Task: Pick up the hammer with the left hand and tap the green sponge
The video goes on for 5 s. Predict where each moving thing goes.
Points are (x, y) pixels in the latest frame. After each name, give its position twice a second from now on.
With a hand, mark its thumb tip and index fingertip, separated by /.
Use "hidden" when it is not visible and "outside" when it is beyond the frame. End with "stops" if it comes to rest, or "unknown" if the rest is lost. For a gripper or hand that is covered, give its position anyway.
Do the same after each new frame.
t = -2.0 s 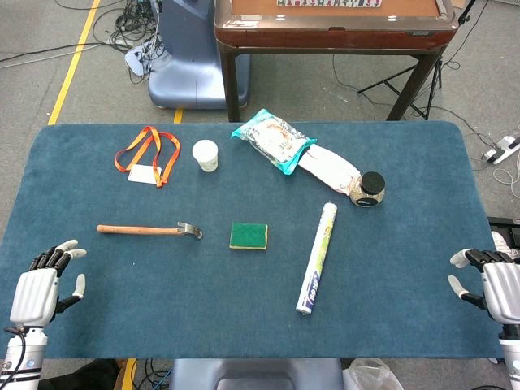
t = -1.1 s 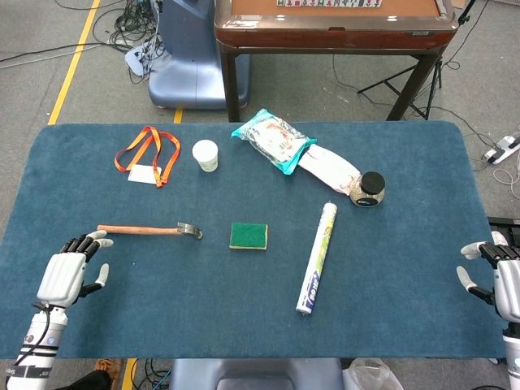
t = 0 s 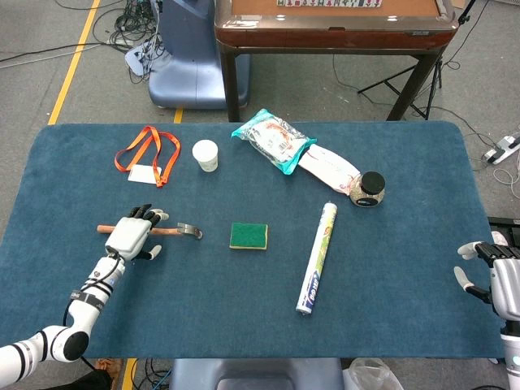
wooden-handled claw hammer: (151, 231) (151, 231) (151, 231) (151, 231) (151, 231) (151, 231) (151, 231) (151, 229) (153, 227) (159, 224) (171, 223)
left robot hand: (159, 246)/(167, 217) (162, 243)/(169, 218) (162, 241)/(167, 220) (162, 238)/(168, 223) (164, 237)/(170, 226) (164, 236)/(167, 227) (161, 235)/(164, 227) (162, 233)/(163, 226) (167, 231)/(168, 224) (175, 229)/(177, 221) (184, 227)/(189, 219)

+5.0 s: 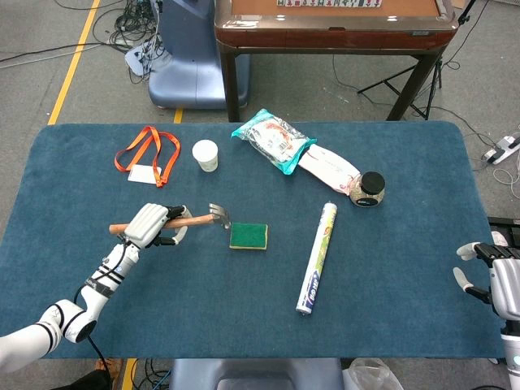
wooden-handled claw hammer: (171, 223) (188, 230) (192, 229) (190, 224) (190, 228) (191, 226) (188, 226) (164, 223) (156, 224) stops
left robot hand: (184, 227)/(189, 219) (200, 235)/(205, 228) (205, 235)/(210, 228) (204, 231)/(208, 224) (204, 234)/(208, 228) (204, 232)/(208, 225) (201, 232)/(206, 225) (179, 227)/(181, 219) (171, 229)/(174, 221) (171, 230)/(180, 202) (152, 238)/(158, 202)

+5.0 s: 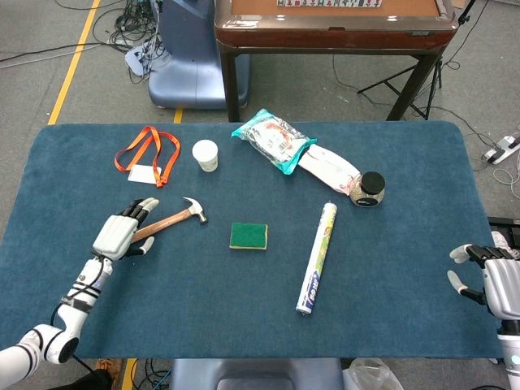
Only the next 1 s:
left robot hand: (152, 238)/(158, 202) (95, 254)/(90, 217) (89, 274)/(84, 235)
right robot hand: (449, 271)/(451, 255) (437, 276)/(438, 259) (441, 277)/(442, 260)

